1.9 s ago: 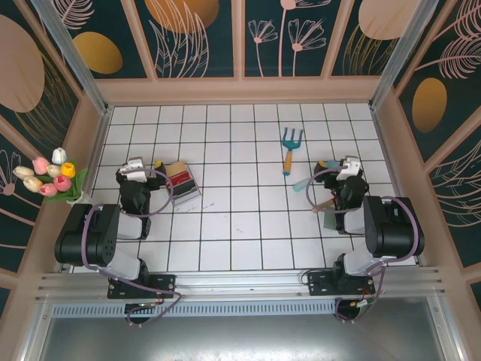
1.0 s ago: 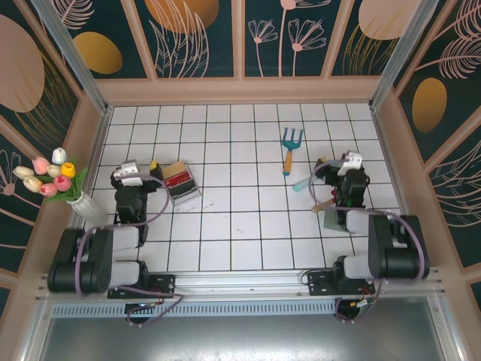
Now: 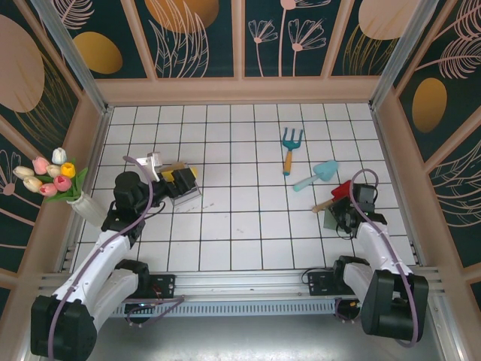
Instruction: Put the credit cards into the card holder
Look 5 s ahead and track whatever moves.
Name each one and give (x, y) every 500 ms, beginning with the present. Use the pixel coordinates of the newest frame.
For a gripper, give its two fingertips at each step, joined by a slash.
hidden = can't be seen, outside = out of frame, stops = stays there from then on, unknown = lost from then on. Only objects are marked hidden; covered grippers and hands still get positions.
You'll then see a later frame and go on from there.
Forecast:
green card holder wallet: (340, 221) (304, 223) (290, 224) (285, 224) (272, 222) (260, 221) (254, 220) (253, 220) (252, 219) (253, 216) (253, 215)
robot's left gripper: (181, 171)/(195, 170) (186, 178)/(200, 175) (189, 181)/(203, 179) (189, 181)/(203, 179) (190, 185)/(204, 182) (190, 189)/(204, 185) (219, 208)/(231, 205) (236, 215)/(246, 212) (242, 215)/(247, 213) (246, 211)/(247, 210) (246, 209)/(247, 209)
robot's right gripper: (333, 208)/(338, 215) (289, 217)/(293, 222) (296, 197)/(305, 204) (296, 214)/(307, 221) (270, 229)/(281, 237) (244, 218)/(257, 222) (267, 219)/(271, 220) (265, 221)/(268, 222) (263, 220)/(266, 221) (265, 215)/(271, 217) (256, 212)/(264, 213)

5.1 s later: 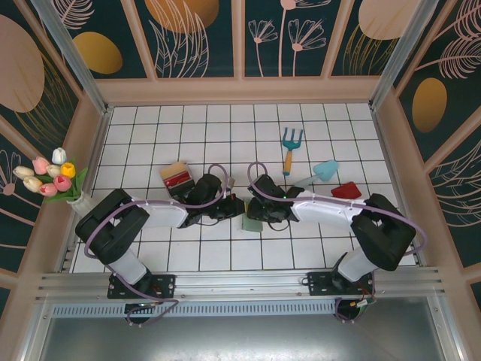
green card holder wallet: (253, 215) (253, 217) (250, 215) (250, 215) (252, 214) (250, 214) (249, 214) (248, 214) (244, 211) (240, 212) (242, 214)
robot's left gripper: (246, 209)/(247, 209) (243, 211)/(244, 211) (241, 209)/(242, 209) (242, 211)/(243, 210) (242, 209)/(243, 209) (242, 209)/(243, 209) (241, 210)/(242, 209) (231, 208)/(243, 206) (228, 206)/(243, 202) (234, 207)/(242, 205) (233, 205)/(234, 205)
robot's right gripper: (252, 213)/(262, 214) (255, 214)/(259, 214) (275, 211)/(282, 212) (249, 215)/(262, 217) (267, 208)/(270, 208) (263, 205)/(276, 208) (266, 212)/(266, 212) (263, 208)/(264, 208) (257, 203)/(257, 203) (254, 203)/(254, 203) (265, 205)/(266, 205)

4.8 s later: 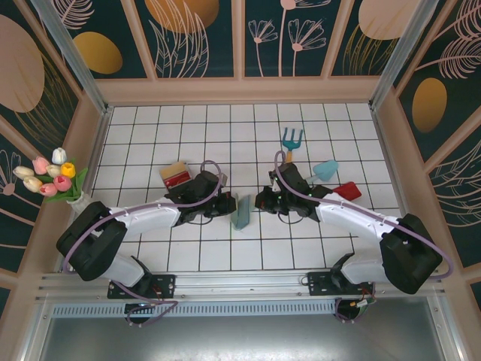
robot's left gripper: (235, 206)/(236, 206) (229, 211)/(229, 211) (228, 213)/(229, 213) (229, 215)/(229, 215) (224, 216)/(229, 214) (219, 207)/(221, 206) (230, 209)/(231, 209) (224, 213)/(224, 213) (230, 217)/(231, 217) (225, 218)/(226, 218) (225, 217)/(225, 217)
robot's right gripper: (256, 203)/(257, 203) (271, 207)/(276, 209) (257, 200)/(266, 204) (246, 211)/(255, 215) (232, 208)/(241, 214) (230, 209)/(237, 214) (231, 207)/(239, 213) (231, 207)/(238, 212) (231, 206)/(238, 212) (236, 204)/(245, 210) (249, 210)/(256, 212)

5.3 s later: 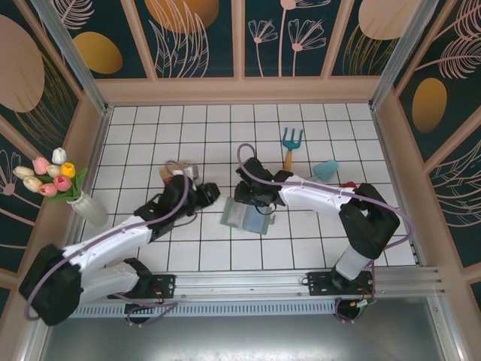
clear box of cards: (180, 183) (180, 183) (203, 184) (225, 185) (248, 185) (250, 184) (250, 184) (252, 183) (255, 182) stops
gold credit card with black stripe: (173, 170) (173, 170) (201, 172) (229, 173) (257, 175) (258, 174) (258, 174) (261, 174) (264, 173) stops
robot's left gripper: (213, 191)/(218, 189) (157, 191)/(176, 175) (173, 181)/(190, 168) (212, 169)/(227, 163) (245, 169)/(259, 165) (229, 162)/(243, 158) (222, 183)/(232, 178) (226, 185)/(236, 180) (227, 183)/(240, 178) stops
robot's right gripper: (240, 196)/(251, 198) (230, 179)/(246, 181) (247, 181)/(262, 185) (259, 177)/(271, 182) (266, 182)/(278, 187) (269, 173)/(283, 177) (258, 173)/(274, 172) (259, 171)/(274, 169) (263, 172)/(278, 168) stops

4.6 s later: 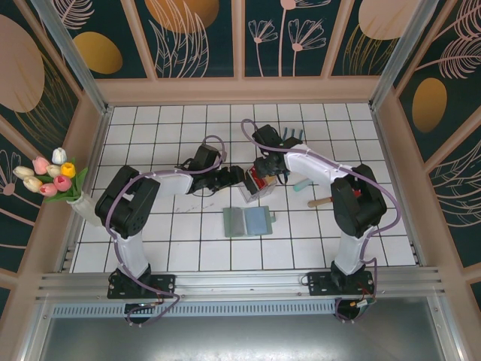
gold credit card with black stripe: (265, 173) (264, 173) (264, 172) (264, 172) (264, 170) (264, 168) (262, 167) (253, 169) (250, 172) (247, 203) (244, 218)
robot's left gripper: (229, 183)/(243, 178) (230, 183)/(242, 179) (231, 183)/(242, 179) (231, 183)/(243, 179) (231, 183)/(243, 179) (229, 183)/(242, 179) (228, 175)/(240, 169) (243, 174)/(246, 171) (245, 171)/(245, 171) (243, 209)/(243, 209) (239, 220)/(239, 219)
robot's right gripper: (263, 171)/(278, 167) (265, 172)/(280, 168) (267, 170)/(278, 166) (268, 169)/(275, 166) (270, 167)/(273, 166) (266, 163)/(267, 163) (267, 166)/(267, 166) (260, 166)/(260, 166) (261, 168)/(263, 169) (265, 205)/(279, 209) (266, 215)/(277, 217)

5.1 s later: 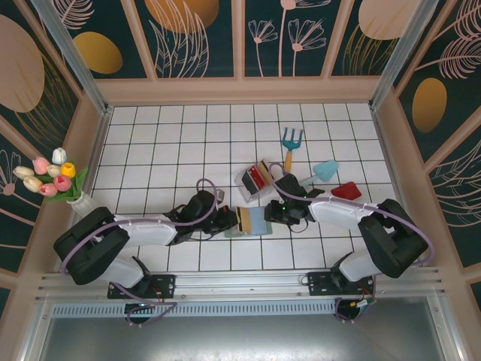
robot's left gripper: (238, 220)/(239, 220) (235, 222)/(236, 222) (239, 223)/(240, 223) (241, 219)/(241, 219) (247, 219)/(248, 219) (243, 221)/(248, 220) (242, 221)/(251, 220) (230, 212)/(244, 210) (212, 214)/(227, 211) (218, 218)/(227, 216) (220, 218)/(227, 216)
robot's right gripper: (268, 217)/(277, 218) (269, 216)/(272, 217) (268, 215)/(270, 216) (267, 216)/(268, 217) (266, 217)/(267, 218) (266, 218)/(266, 219) (265, 218)/(268, 219) (264, 206)/(273, 208) (253, 214)/(263, 216) (253, 216)/(260, 218) (249, 215)/(257, 217)

